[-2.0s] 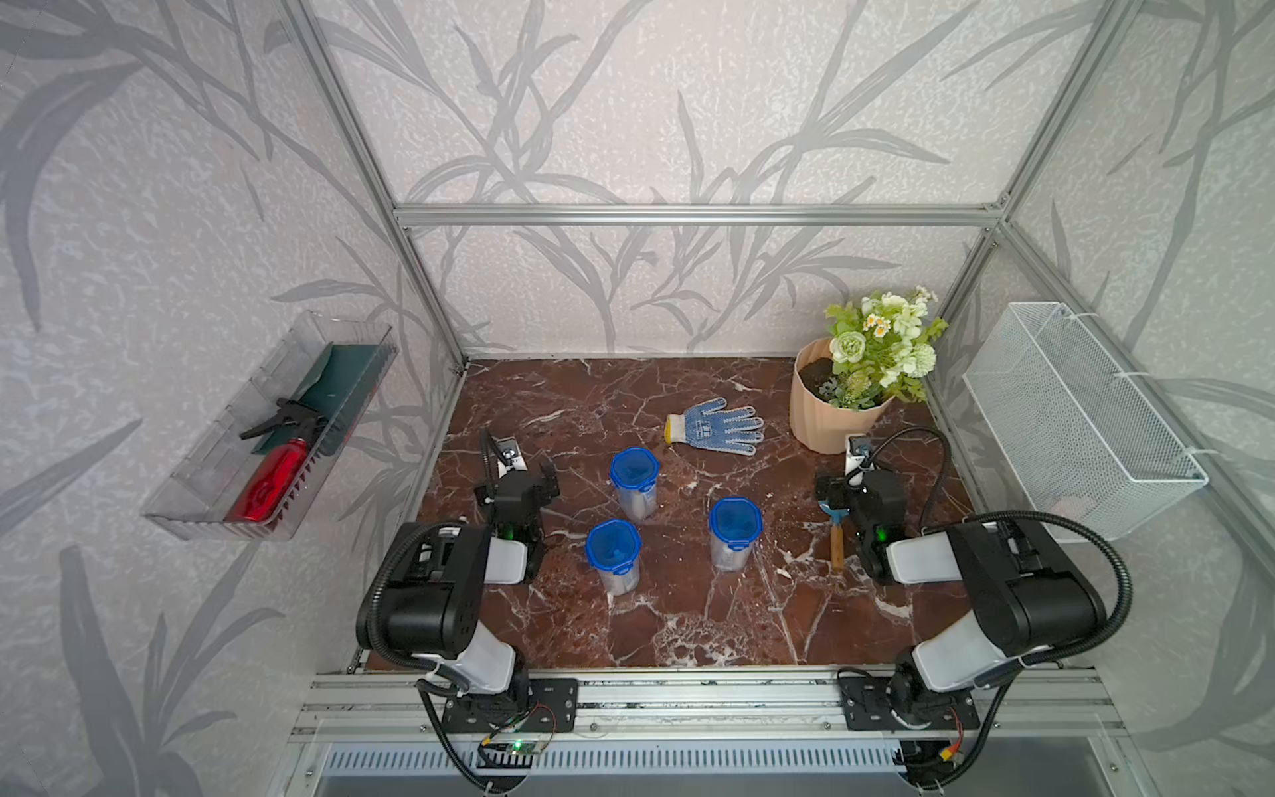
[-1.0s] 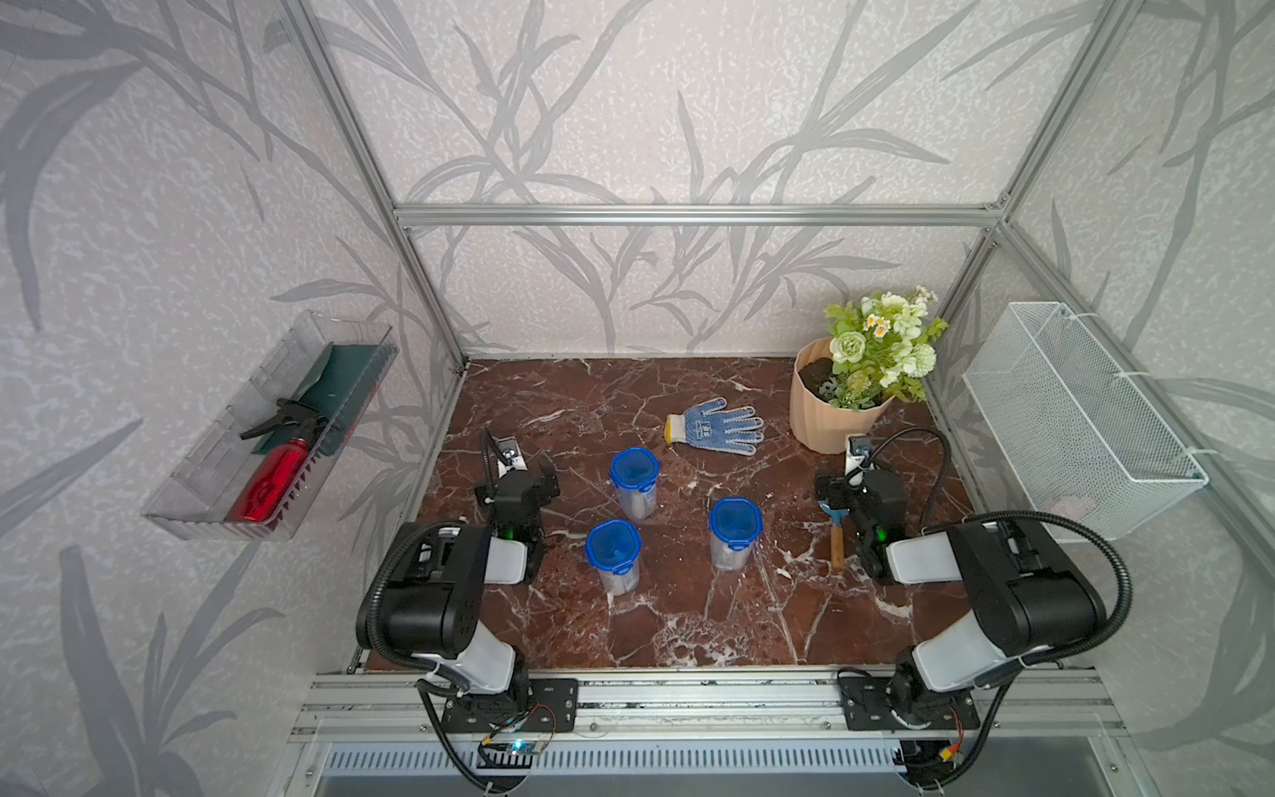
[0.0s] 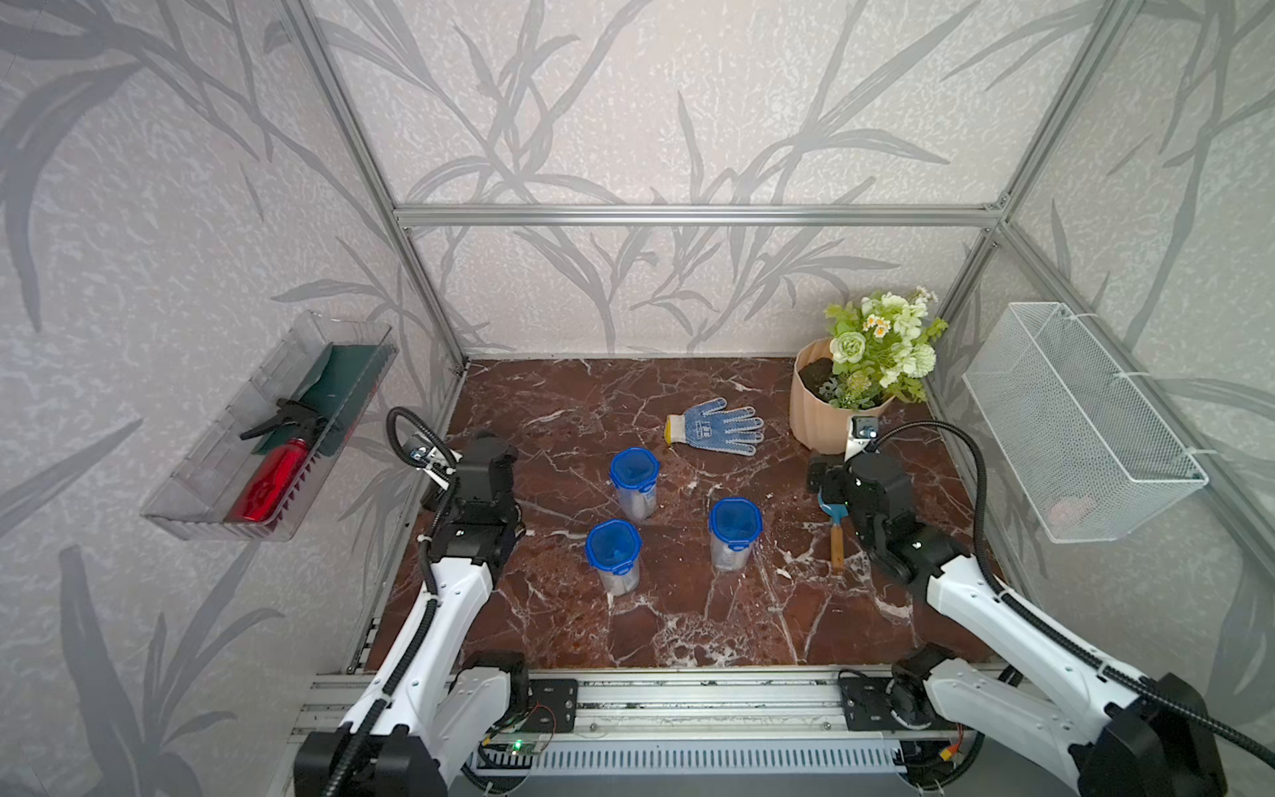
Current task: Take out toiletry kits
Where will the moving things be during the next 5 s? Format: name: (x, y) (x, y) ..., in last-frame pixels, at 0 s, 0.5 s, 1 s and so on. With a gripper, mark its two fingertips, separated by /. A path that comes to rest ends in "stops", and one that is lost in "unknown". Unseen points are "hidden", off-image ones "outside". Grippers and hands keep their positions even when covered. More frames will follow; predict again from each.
robot's left gripper: (438, 476)/(474, 432) (558, 431)/(589, 417) (664, 465)/(675, 463) (713, 496)/(719, 496) (738, 514)/(738, 514) (742, 515)/(742, 515) (751, 515)/(751, 515) stops
robot's right gripper: (816, 448)/(870, 449) (757, 500)/(794, 493) (759, 503)/(775, 512) (759, 502)/(766, 515) (754, 507)/(759, 523) (756, 505)/(755, 519) (762, 506)/(760, 520) stops

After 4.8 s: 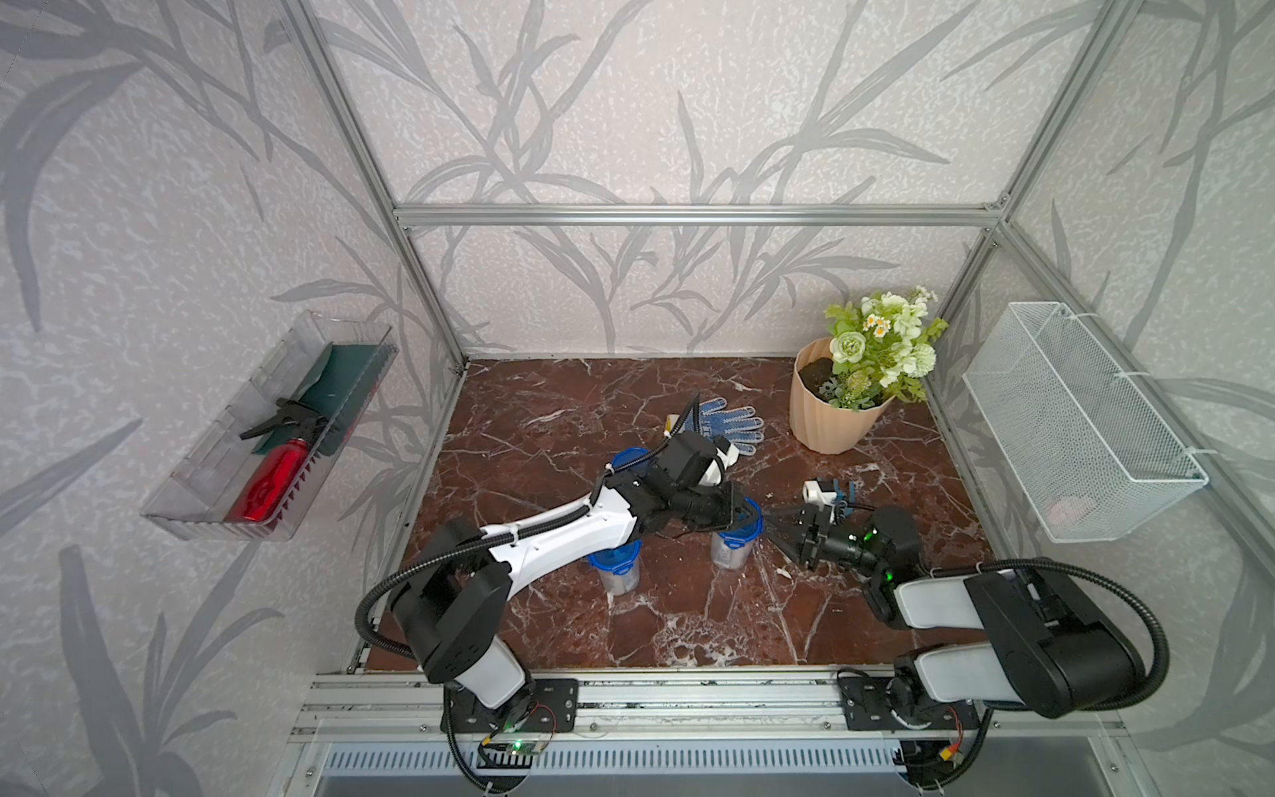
clear plastic cup: (731, 540) (731, 540) (733, 538) (730, 536) (729, 536) (718, 533) (707, 529) (707, 525) stops
blue snap lid: (737, 520) (737, 520) (739, 518) (737, 516) (737, 516) (725, 513) (712, 509) (709, 503) stops
robot's left gripper: (754, 521)/(754, 521) (751, 519)/(751, 519) (750, 521)/(751, 521) (749, 521)/(749, 521) (747, 515)/(747, 515) (736, 503)/(736, 503) (705, 477)/(705, 477) (688, 473)/(688, 473) (684, 479)/(690, 479) (703, 473)/(703, 473) (713, 486)/(713, 486)
robot's right gripper: (763, 515)/(761, 528) (758, 517)/(756, 530) (760, 515)/(759, 527) (764, 514)/(762, 525) (771, 494)/(767, 499) (783, 501)/(783, 501) (760, 549)/(761, 549) (732, 504)/(732, 504) (719, 471)/(719, 471) (745, 494)/(752, 494) (723, 494)/(730, 499)

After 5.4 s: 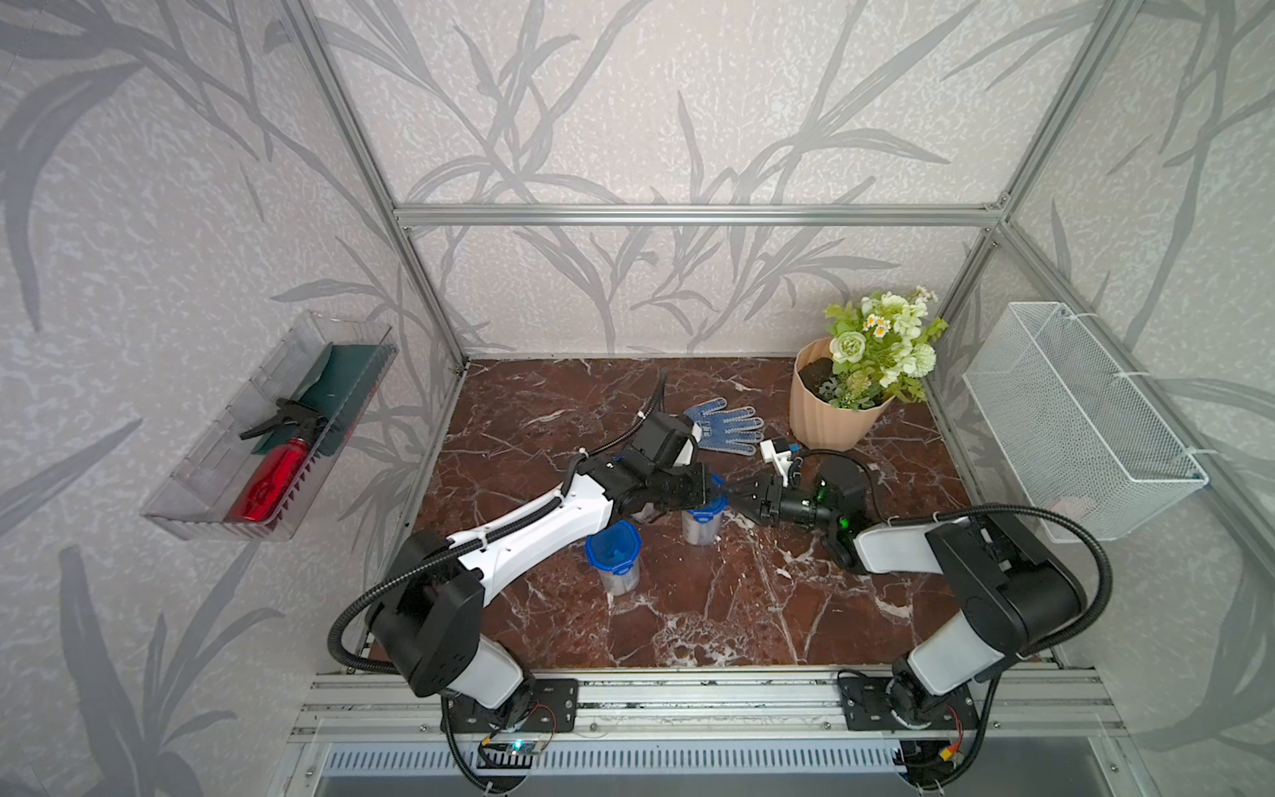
robot's left gripper: (716, 493)/(716, 493) (718, 494)/(718, 494) (711, 491)/(711, 491) (710, 492)/(710, 492) (705, 488)/(705, 488) (703, 485)/(703, 485) (702, 479)/(703, 479) (693, 456)/(693, 456) (687, 464)/(687, 464) (689, 466)/(690, 466) (698, 474)/(698, 474)
robot's right gripper: (720, 492)/(723, 499) (721, 491)/(721, 499) (721, 492)/(721, 502) (720, 493)/(720, 502) (721, 478)/(720, 486) (719, 479)/(719, 483) (721, 509)/(721, 509) (717, 514)/(717, 514) (716, 489)/(716, 489) (707, 460)/(707, 460) (724, 467)/(735, 466)

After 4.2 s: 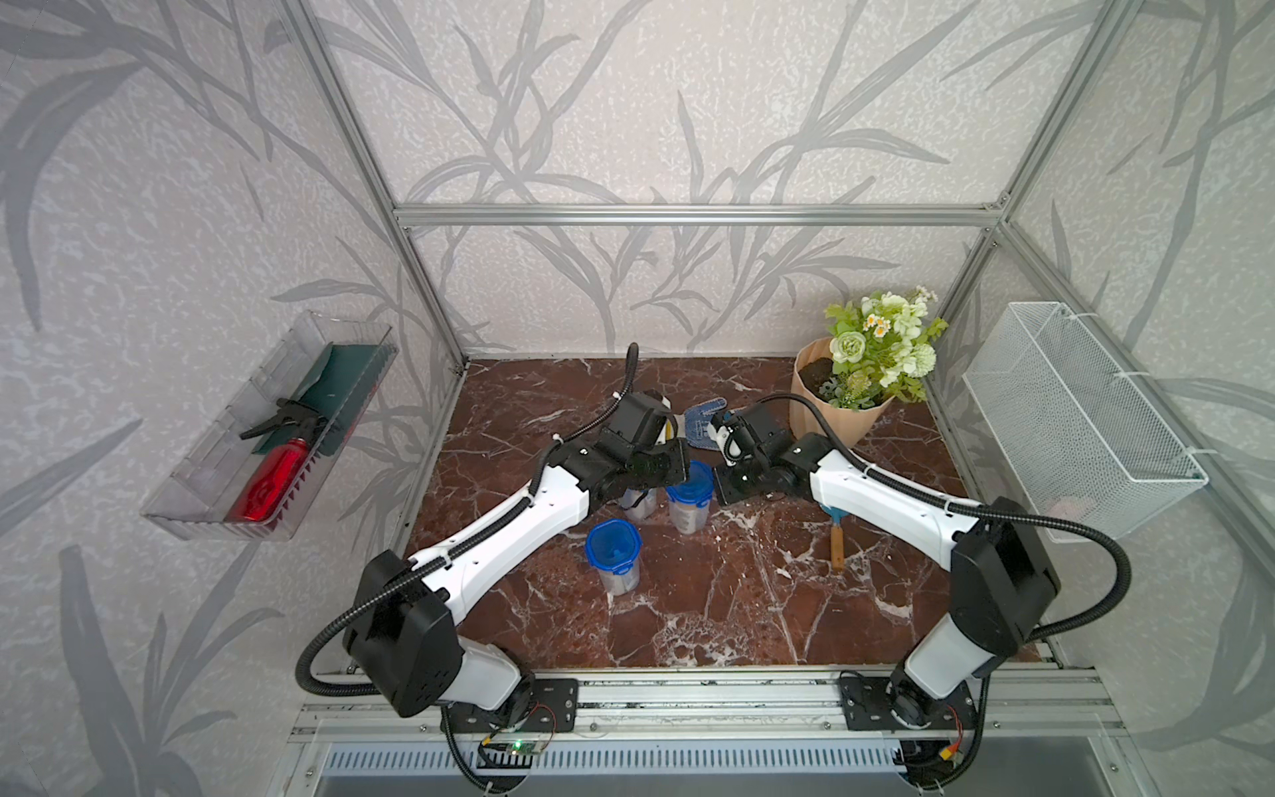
robot's right gripper: (715, 486)/(715, 486) (706, 453)/(706, 453) (724, 476)/(741, 475) (708, 480)/(718, 483) (706, 479)/(711, 485) stops

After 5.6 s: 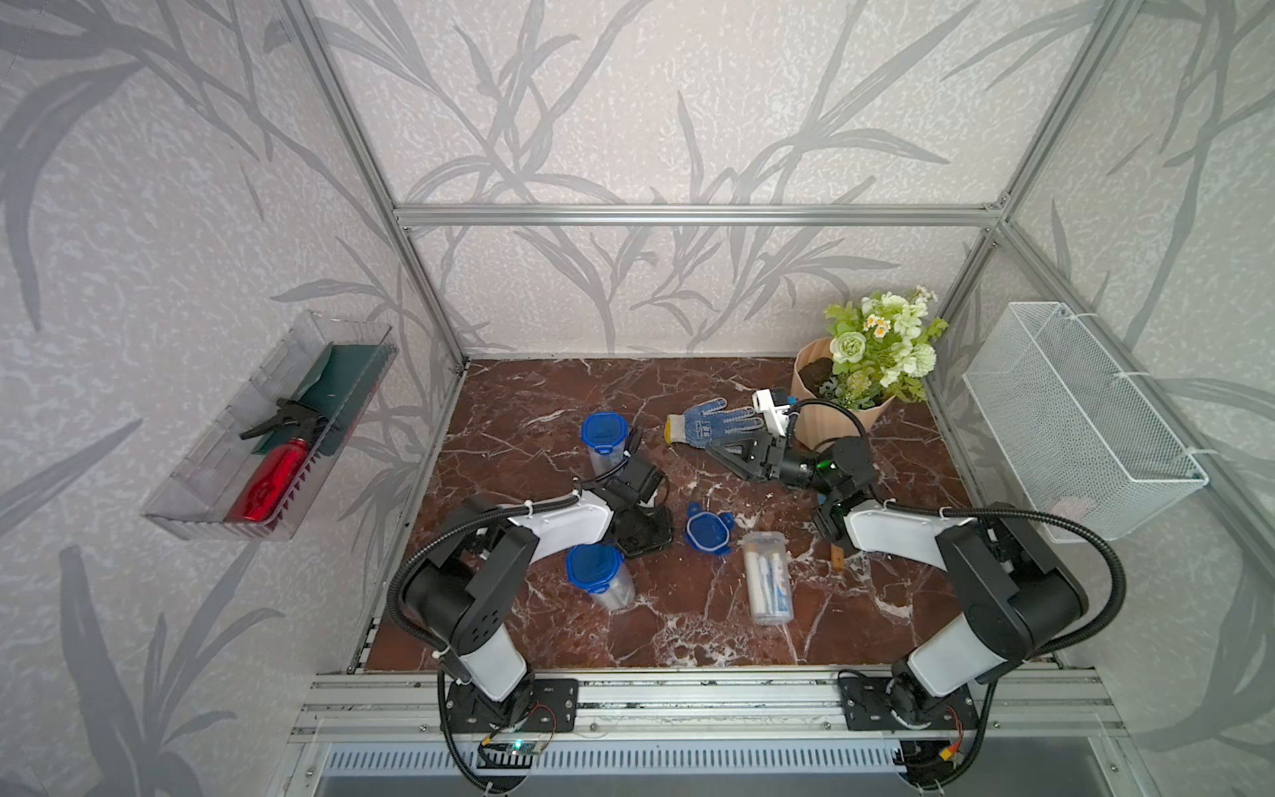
clear plastic cup: (767, 578) (789, 596) (789, 596) (789, 596) (787, 597) (783, 590) (779, 557) (790, 547) (798, 557) (798, 565) (759, 535)
small white bottle: (761, 588) (781, 604) (781, 604) (781, 604) (780, 605) (778, 598) (774, 562) (775, 543) (757, 530) (743, 524) (743, 524)
small toothpaste tube: (779, 584) (799, 604) (799, 604) (799, 604) (797, 604) (793, 595) (785, 557) (781, 533) (764, 500) (761, 462) (761, 462)
robot's left gripper: (671, 544)/(671, 544) (677, 526)/(677, 526) (693, 500)/(693, 500) (691, 498)/(700, 496) (689, 509)/(713, 504) (691, 510)/(714, 504) (690, 511)/(713, 505) (690, 510)/(713, 505) (691, 511)/(714, 505) (689, 512)/(715, 506) (676, 495)/(710, 487)
robot's right gripper: (711, 445)/(707, 448) (708, 466)/(711, 471) (731, 504)/(758, 498) (765, 573)/(807, 559) (769, 610)/(808, 600) (762, 608)/(793, 597) (758, 570)/(787, 560) (768, 558)/(797, 549) (775, 567)/(804, 558) (795, 581)/(826, 574) (733, 539)/(758, 521)

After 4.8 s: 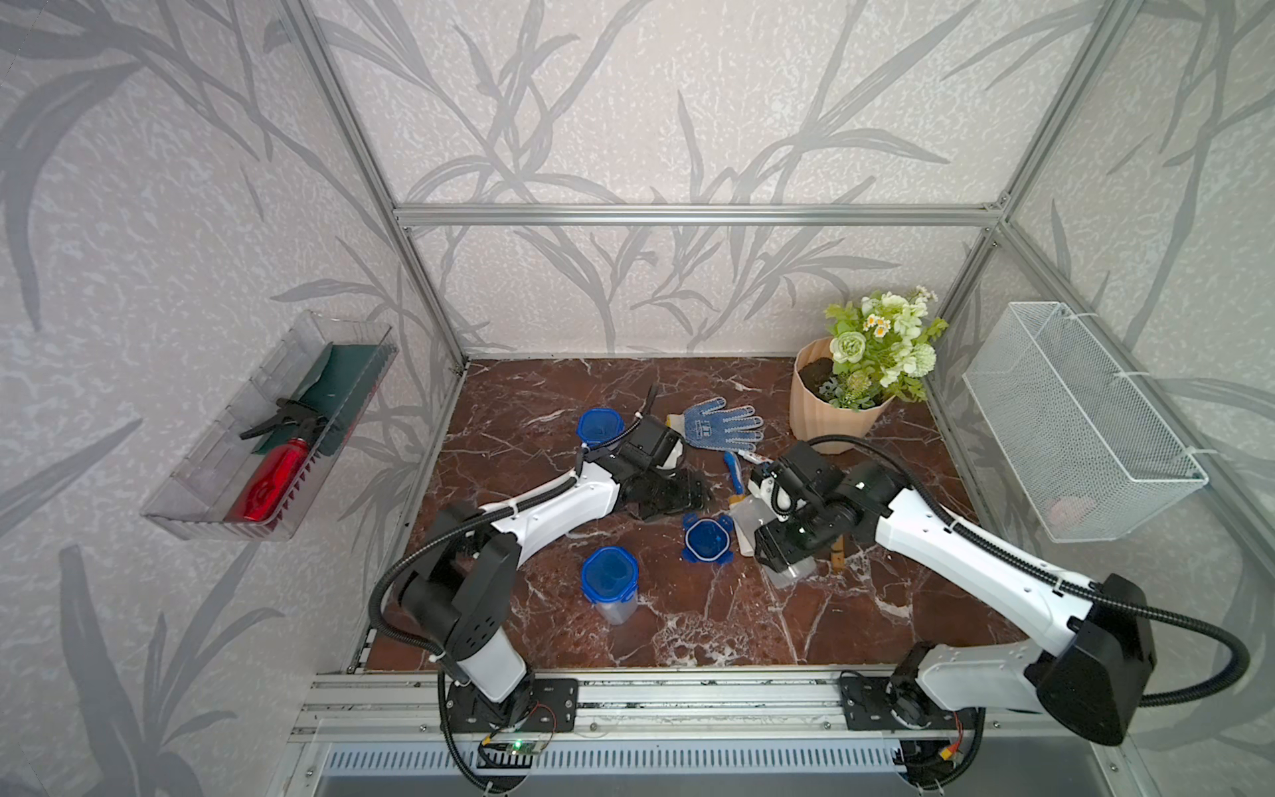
clear plastic cup: (773, 546) (738, 519) (707, 497) (697, 490) (651, 446) (665, 393) (652, 396) (641, 398) stops
robot's left gripper: (679, 511)/(714, 503) (672, 485)/(692, 480) (678, 486)/(696, 481) (678, 486)/(681, 485) (628, 435)/(630, 434) (646, 379)/(648, 378) (613, 384)/(616, 383) (612, 391)/(635, 386) (606, 372)/(637, 363) (592, 391)/(592, 391) (606, 408)/(606, 408)
robot's right gripper: (759, 559)/(787, 544) (712, 526)/(735, 506) (691, 526)/(711, 500) (677, 516)/(709, 477) (721, 498)/(765, 468) (733, 508)/(777, 482) (730, 513)/(770, 489) (726, 519)/(766, 495) (709, 509)/(746, 483) (650, 450)/(661, 444) (629, 429)/(641, 434)

